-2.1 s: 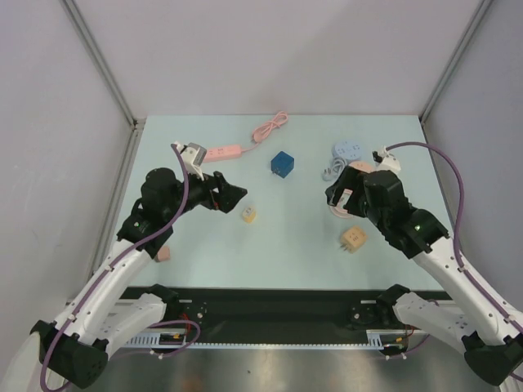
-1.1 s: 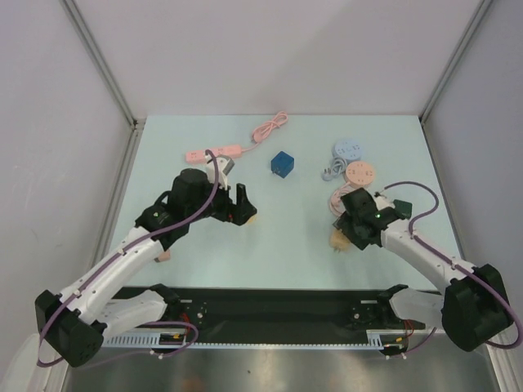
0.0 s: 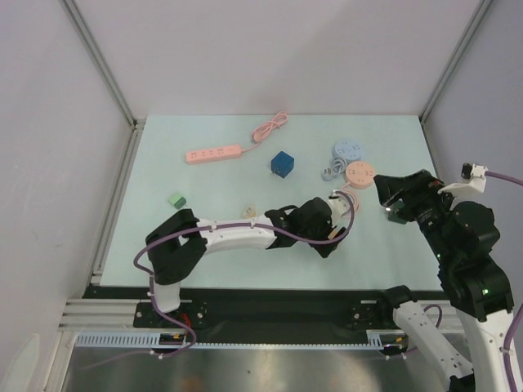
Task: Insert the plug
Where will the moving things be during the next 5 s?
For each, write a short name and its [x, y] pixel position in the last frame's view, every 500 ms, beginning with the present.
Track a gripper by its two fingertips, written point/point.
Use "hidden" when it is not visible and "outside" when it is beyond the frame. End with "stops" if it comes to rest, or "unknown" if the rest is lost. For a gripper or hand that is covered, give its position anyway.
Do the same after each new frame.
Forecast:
orange cube adapter: [331, 239] [330, 241] [315, 228] [293, 220] [289, 233] [292, 229] [297, 219] hidden [383, 155] [390, 143] [393, 127]
robot's left gripper: [318, 227]/[335, 247] [318, 230]/[334, 248] [307, 232]/[317, 244] [283, 218]/[286, 231] [286, 229]/[284, 241] [289, 228]/[287, 240] [268, 194]/[279, 205] [255, 197]/[274, 204] [252, 203]/[271, 212] [304, 195]/[314, 198] [326, 214]/[341, 215]
robot's right gripper: [377, 174]/[398, 184] [379, 177]/[401, 186] [342, 190]/[363, 190] [310, 225]/[316, 209] [288, 247]/[292, 229] [286, 247]/[291, 233] [299, 219]/[312, 212] [361, 157]/[380, 157] [376, 158]/[392, 159] [381, 144]/[399, 149] [390, 130]/[409, 137]

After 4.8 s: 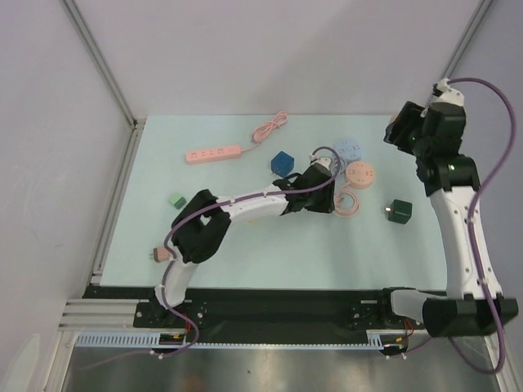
orange cube adapter: [397, 124] [388, 130] [385, 132] [383, 134] [363, 145] [334, 177] [333, 185] [331, 194] hidden hidden hidden
small yellow plug: [249, 215] hidden hidden hidden [248, 216] [226, 210] [221, 209] [217, 209] stops
round pink socket with coiled cord: [360, 174] [363, 173] [366, 173] [359, 181] [324, 199] [320, 202] stops
robot's left gripper: [324, 206]/[334, 208] [333, 210]/[346, 209] [334, 205]/[335, 205] [319, 204]/[319, 204] [274, 216]/[274, 216] [247, 195]/[272, 194] [228, 207]/[251, 206] [209, 199]/[234, 197] stops
robot's right gripper: [389, 129]/[409, 136] [380, 136]/[399, 142] [376, 136]/[395, 141] [377, 136]/[396, 142] [356, 150]/[375, 149] [330, 198]/[343, 189] [333, 206]/[343, 195] stops

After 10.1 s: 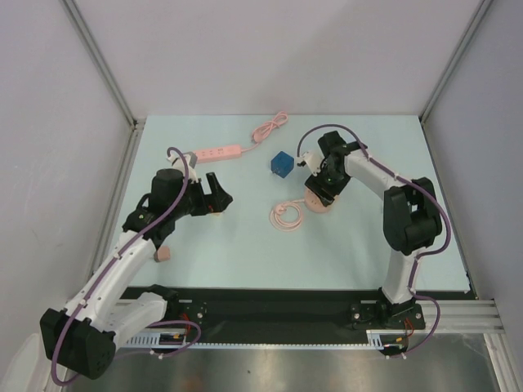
small yellow plug: [216, 210] [216, 210] [215, 210] [215, 208] [216, 206] [216, 205] [216, 205] hidden [262, 202] [269, 209] [272, 211]
robot's left gripper: [206, 201]/[230, 198] [199, 201]/[224, 199] [205, 206]/[221, 207] [210, 211]/[219, 212] [211, 204]/[222, 204] [200, 206]/[217, 192] [208, 211]/[220, 200] [220, 204]/[230, 201] [256, 202]/[266, 207] [263, 206]/[272, 214] [264, 209]/[272, 217]
robot's right gripper: [326, 204]/[335, 192] [323, 187]/[337, 171] [327, 185]/[329, 184] [328, 186]/[330, 184] [310, 170]/[320, 164] [291, 173]/[301, 167] [294, 176]/[303, 170] [291, 171]/[300, 167] [274, 192]/[283, 190] [265, 206]/[273, 204] [265, 214]/[268, 213]

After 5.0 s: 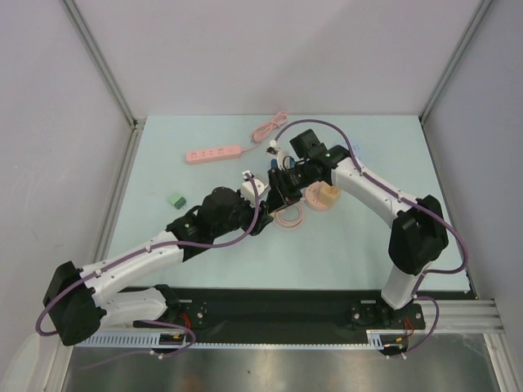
orange cube adapter: [329, 194] [329, 194] [330, 194] [331, 194] [342, 194] stops
small yellow plug: [272, 211] [282, 201] [307, 185] [315, 189] [327, 191] stops
round pink socket with coiled cord: [320, 197] [320, 197] [320, 197] [321, 197] [331, 199] stops
robot's left gripper: [264, 209]/[272, 217] [256, 197]/[276, 211] [261, 194]/[267, 195] [278, 217]/[284, 217] [286, 240]/[296, 240] [255, 208]/[273, 210] [243, 212]/[263, 215] stops
robot's right gripper: [265, 214]/[268, 213] [280, 198]/[285, 197] [304, 178]/[310, 178] [313, 183]/[319, 184] [326, 187]/[332, 187] stops

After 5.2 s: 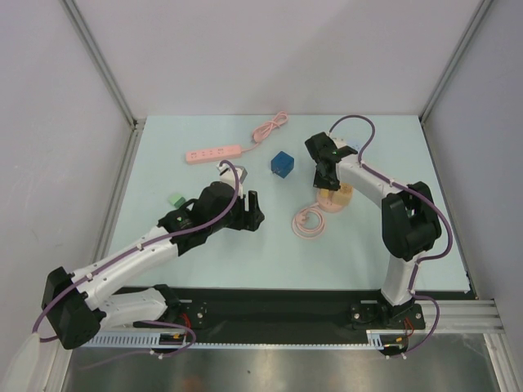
small light green plug: [177, 201] [177, 201] [177, 201] [177, 201] [177, 201] [177, 201] [177, 201] [177, 201] [177, 202] [189, 200] [215, 193]
robot's left gripper: [241, 211]/[262, 215] [242, 212]/[263, 216] [242, 212]/[263, 216] [242, 212]/[263, 216] [242, 212]/[263, 216] [241, 212]/[263, 216] [220, 198]/[245, 197] [159, 198]/[178, 185] [167, 208]/[184, 200] [187, 211]/[196, 205] [216, 194]/[221, 185]
robot's right gripper: [324, 187]/[330, 188] [325, 186]/[331, 187] [324, 186]/[331, 188] [324, 189]/[330, 191] [323, 190]/[329, 192] [322, 188]/[329, 190] [314, 171]/[332, 175] [311, 168]/[331, 170] [298, 176]/[316, 176] [264, 187]/[280, 188] [219, 206]/[232, 202]

